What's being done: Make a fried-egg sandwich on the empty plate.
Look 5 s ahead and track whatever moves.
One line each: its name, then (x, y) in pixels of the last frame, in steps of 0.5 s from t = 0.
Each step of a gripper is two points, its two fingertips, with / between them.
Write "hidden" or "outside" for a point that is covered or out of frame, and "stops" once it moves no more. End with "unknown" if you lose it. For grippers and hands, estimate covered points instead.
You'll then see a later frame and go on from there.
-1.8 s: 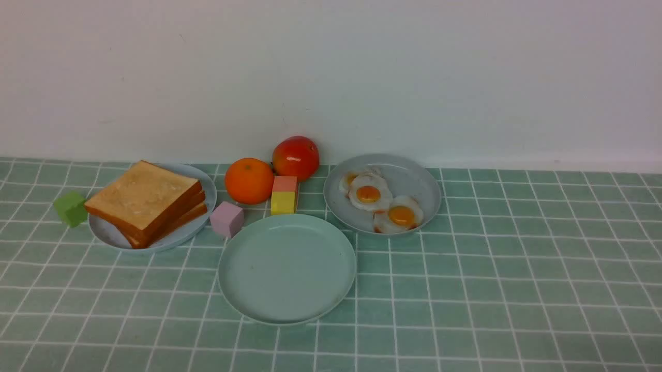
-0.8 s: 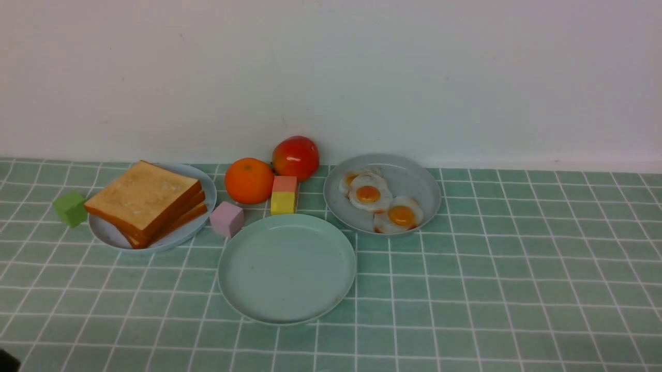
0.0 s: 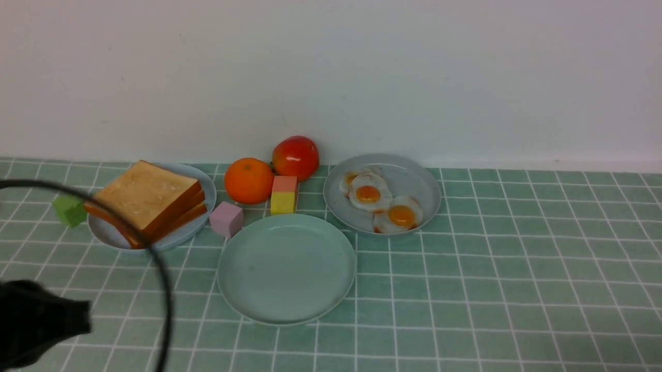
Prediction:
slice of toast: (143, 197) (143, 197) (143, 197) (143, 196) (150, 187) (203, 184) (284, 257) (288, 262) (290, 270) stops
robot's left gripper: (71, 319)/(71, 319) (158, 266)/(158, 266) (137, 201)/(140, 201) (145, 205)/(173, 221) (150, 208)/(165, 217) (230, 208)/(236, 213) (287, 267)/(291, 273) (269, 241)/(300, 274) (148, 213)/(148, 213) (102, 274)/(102, 274) (103, 274)/(103, 274)
robot's right gripper: outside outside outside outside outside outside outside (661, 287)/outside (464, 218)/(486, 216) (384, 186)/(403, 187) (374, 178)/(394, 181)

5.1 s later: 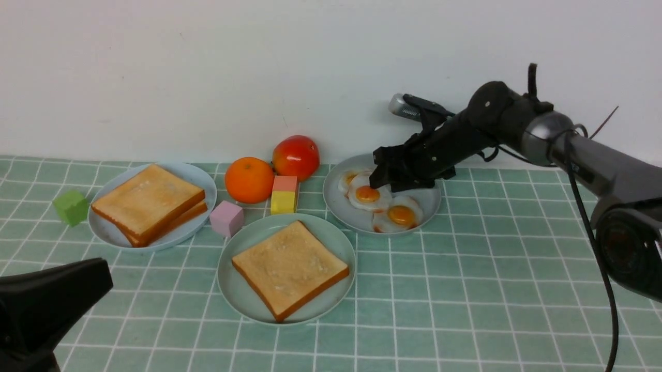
fried egg: (369, 193) (368, 193) (367, 193) (374, 186) (329, 230) (283, 255) (284, 263) stops
robot's left gripper: (103, 274)/(103, 274) (104, 276)/(104, 276) (104, 276)/(104, 276) (92, 281)/(93, 282) (74, 293)/(76, 294) (71, 296)/(73, 297) (72, 299)/(76, 300) (156, 307)/(156, 307) (140, 198)/(140, 198) (145, 204)/(168, 220) (153, 213)/(165, 222)
robot's right gripper: (372, 182)/(392, 185) (368, 177)/(387, 181) (371, 181)/(381, 183) (383, 162)/(388, 162) (336, 197)/(342, 196) (290, 229)/(296, 229) (297, 226)/(324, 224) (483, 106)/(484, 106) (588, 170)/(590, 169) (604, 186)/(606, 185) (598, 184)/(601, 183)

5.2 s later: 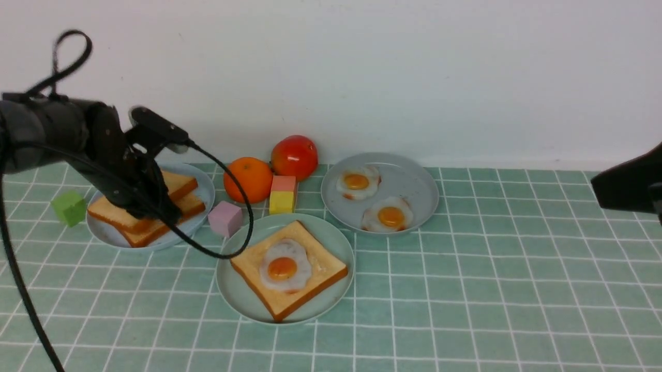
slice of toast: (142, 198) (249, 205) (280, 255) stops
robot's left gripper: (151, 205)/(159, 210) (246, 212)/(251, 217) (285, 268)/(289, 274) (290, 270)/(298, 282) (294, 247)/(317, 267) (164, 250)/(164, 250) (77, 337)/(77, 337) (84, 346)/(84, 346) stops
robot's right gripper: (599, 190)/(601, 189) (609, 214)/(612, 213) (643, 233)/(647, 231) outside outside outside outside outside outside stops

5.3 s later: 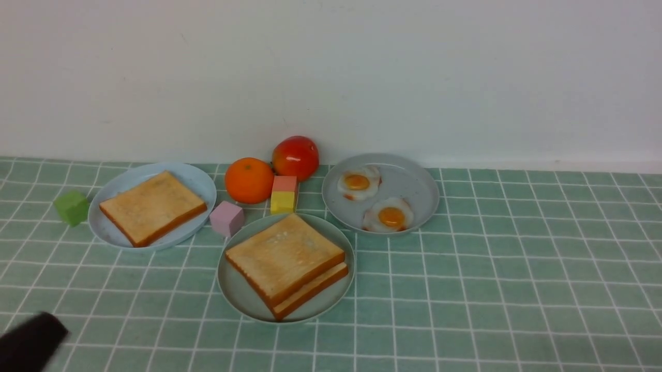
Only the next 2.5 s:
robot's left gripper: (60, 330)/(60, 330) outside stops

